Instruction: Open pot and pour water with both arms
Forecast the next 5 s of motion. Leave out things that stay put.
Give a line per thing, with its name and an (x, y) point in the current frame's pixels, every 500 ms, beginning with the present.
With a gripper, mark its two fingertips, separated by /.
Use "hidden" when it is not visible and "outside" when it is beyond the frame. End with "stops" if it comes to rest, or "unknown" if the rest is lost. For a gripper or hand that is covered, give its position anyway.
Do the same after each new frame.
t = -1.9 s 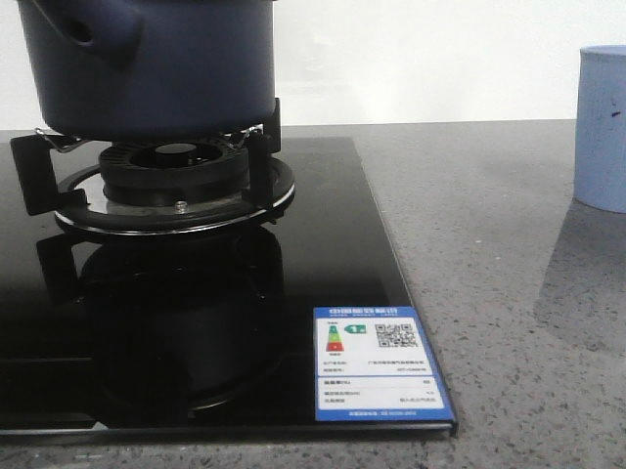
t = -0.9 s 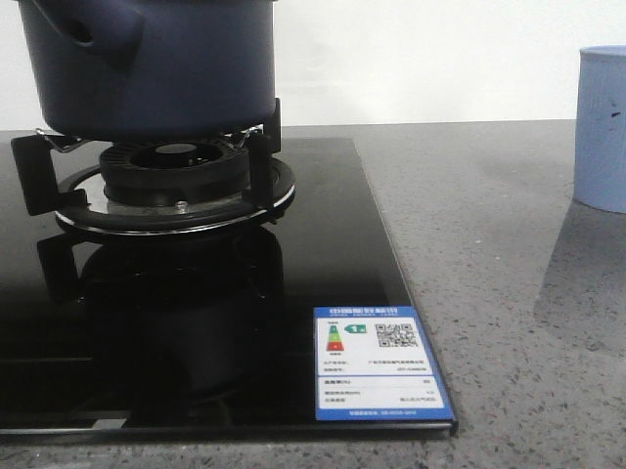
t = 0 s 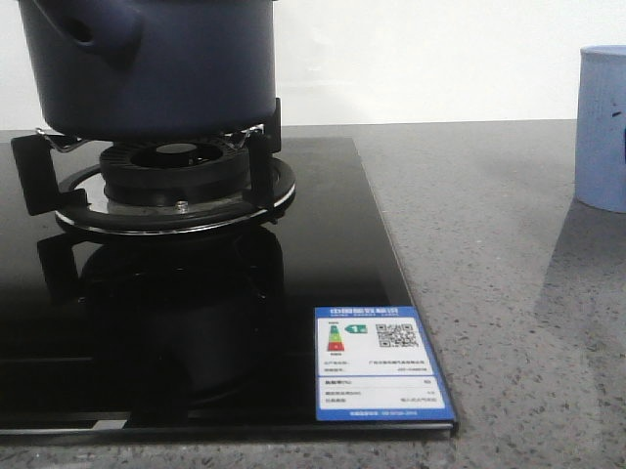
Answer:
light blue ribbed cup: (606, 130) (606, 130) (606, 130) (606, 130) (606, 130) (606, 130) (610, 128) (580, 50) hidden (373, 2) (342, 3)
right gripper: outside outside outside (593, 170)/(624, 147) (569, 160)/(624, 143) (561, 162)/(624, 143) (566, 160)/(624, 143) (524, 71)/(607, 61) outside outside (317, 3)/(331, 0)

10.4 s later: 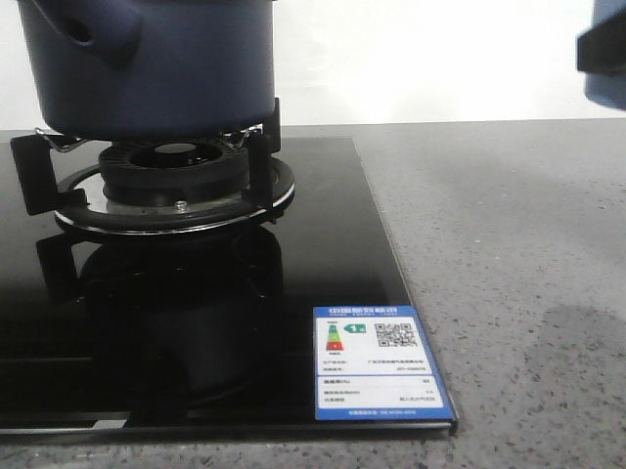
light blue ribbed cup: (613, 49) (608, 88) (604, 112) (604, 119) (604, 126) (605, 132) stops
right gripper: (578, 55)/(624, 49) (564, 120)/(624, 109) (556, 150)/(624, 136) (565, 158)/(624, 140) (574, 165)/(624, 145) (581, 171)/(624, 149) outside outside outside outside outside

